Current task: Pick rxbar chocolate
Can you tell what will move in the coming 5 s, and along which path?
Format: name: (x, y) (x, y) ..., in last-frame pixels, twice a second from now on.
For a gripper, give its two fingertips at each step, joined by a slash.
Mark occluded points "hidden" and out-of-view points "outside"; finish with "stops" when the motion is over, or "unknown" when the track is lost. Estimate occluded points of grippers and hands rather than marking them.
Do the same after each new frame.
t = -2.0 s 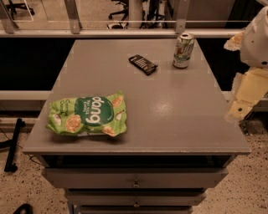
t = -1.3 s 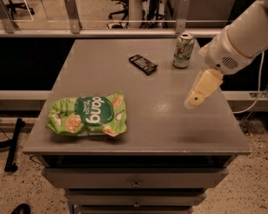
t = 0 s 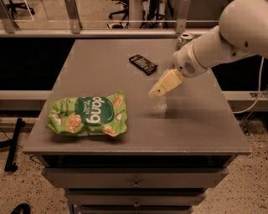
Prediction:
robot gripper: (152, 94)/(174, 55) (136, 92)/(160, 60) (130, 89)/(153, 63) (129, 84)/(151, 62) (133, 78)/(154, 60) (136, 74)/(155, 60) (140, 70)/(154, 60) (145, 67)/(154, 59) stops

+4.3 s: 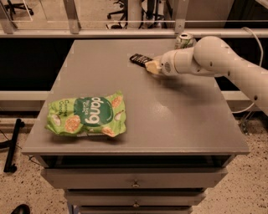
robot gripper: (146, 65)/(153, 59) (146, 65)/(153, 59) (146, 65)/(153, 59) (146, 65)/(153, 59) (146, 65)/(153, 59) (143, 67)/(153, 59) (133, 74)/(154, 58) (134, 69)/(158, 45) (135, 59)/(157, 23) (135, 62)/(155, 25) (133, 66)/(152, 31)

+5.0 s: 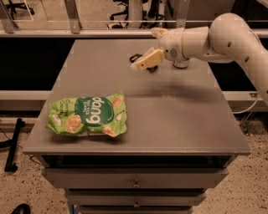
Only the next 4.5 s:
black rxbar chocolate bar: (144, 63) (144, 63) (144, 63) (144, 63) (144, 63) (143, 63) (140, 64) (137, 64) (129, 56) (120, 46)
robot gripper: (133, 66)/(152, 31) (131, 71)/(151, 39) (131, 74)/(150, 45) (134, 73)/(152, 48) (136, 72)/(153, 51) (139, 70)/(152, 54) (142, 65)/(147, 59) (141, 62)/(142, 58) (135, 54)/(135, 51) (127, 44)/(126, 40)

